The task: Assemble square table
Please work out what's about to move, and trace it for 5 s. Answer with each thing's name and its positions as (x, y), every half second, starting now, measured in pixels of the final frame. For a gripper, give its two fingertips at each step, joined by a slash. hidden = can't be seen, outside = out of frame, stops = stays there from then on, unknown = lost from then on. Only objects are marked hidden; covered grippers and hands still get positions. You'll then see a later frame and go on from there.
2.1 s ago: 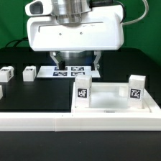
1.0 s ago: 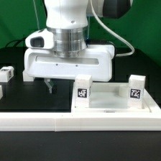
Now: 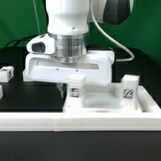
white square tabletop with two legs: (102, 98) (101, 98) (101, 98) (101, 98) (102, 97) (103, 96) (97, 93) (85, 89) (75, 87) (68, 85) (62, 83)
gripper: (65, 98)/(72, 98) (67, 98)/(70, 98) (67, 98)/(70, 98) (68, 98)/(70, 98) (68, 98)/(70, 98) (65, 98)/(68, 98) (61, 98)/(63, 98) (57, 98)/(59, 97) (56, 99)/(58, 98) (58, 98)/(59, 97) (56, 99)/(56, 98)

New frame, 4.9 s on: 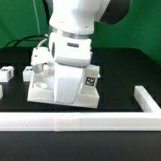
white square tabletop with two legs: (64, 84) (54, 83) (46, 86) (43, 90) (44, 90) (48, 90) (49, 91) (51, 92) (53, 94) (46, 95) (37, 97)
gripper: (57, 99)/(57, 98) (51, 99)/(50, 98) (47, 101)/(46, 100) (51, 101)/(50, 100) (50, 101)/(48, 100) (59, 102)/(57, 101) (75, 103)/(73, 103) (75, 103)/(73, 103) (86, 103)/(84, 103) (81, 104)/(78, 103) (70, 104)/(68, 104)

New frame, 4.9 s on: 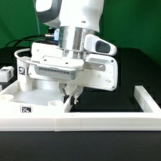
white square tabletop with two legs: (36, 97) (37, 98) (38, 98) (42, 98) (56, 98) (74, 98) (86, 97) (93, 96) (96, 96) (99, 96) (100, 96)
gripper: (70, 104)/(68, 104) (69, 104)/(66, 104) (69, 104)/(66, 104) (78, 104)/(75, 104) (92, 104)/(89, 103) (108, 103)/(106, 102) (120, 102)/(118, 101) (131, 100)/(129, 100) (133, 101)/(121, 99) (139, 94)/(112, 87) (135, 76)/(106, 70)

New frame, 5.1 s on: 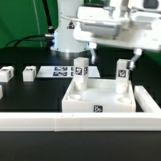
gripper: (131, 71)/(102, 67) (112, 63)/(85, 59) (99, 72)/(80, 69) (90, 68)/(79, 67) (80, 68)/(80, 67) (56, 66)/(67, 66) (52, 66)/(72, 67) (27, 65)/(53, 66) (23, 65)/(49, 67) (20, 66)/(44, 67) (16, 65)/(40, 66)

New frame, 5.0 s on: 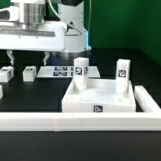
white table leg: (30, 73) (30, 73) (30, 73) (30, 73) (30, 73) (30, 73) (30, 73) (31, 73) (33, 73) (36, 71) (38, 63)
gripper: (16, 65)/(40, 66) (16, 66)/(38, 66) (19, 67)/(40, 67) (18, 69)/(40, 68) (21, 69)/(42, 68) (17, 71)/(39, 69) (18, 71)/(39, 69) (21, 73)/(42, 72) (27, 73)/(37, 73) (28, 73)/(37, 72) (32, 60)/(42, 59)

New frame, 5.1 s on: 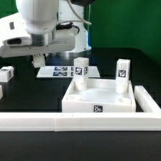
white table leg: (39, 61) (36, 59) (34, 58) (30, 60) (33, 59) (44, 59) (55, 60) (65, 61) (58, 63) (78, 69) (80, 69)
gripper: (32, 60)/(42, 59) (31, 63)/(41, 62) (27, 58)/(39, 57) (20, 60)/(32, 59) (23, 57)/(35, 57) (35, 57)/(47, 57) (45, 58)/(59, 57) (59, 59)/(73, 58) (50, 58)/(64, 60) (68, 65)/(82, 65) (73, 65)/(86, 65)

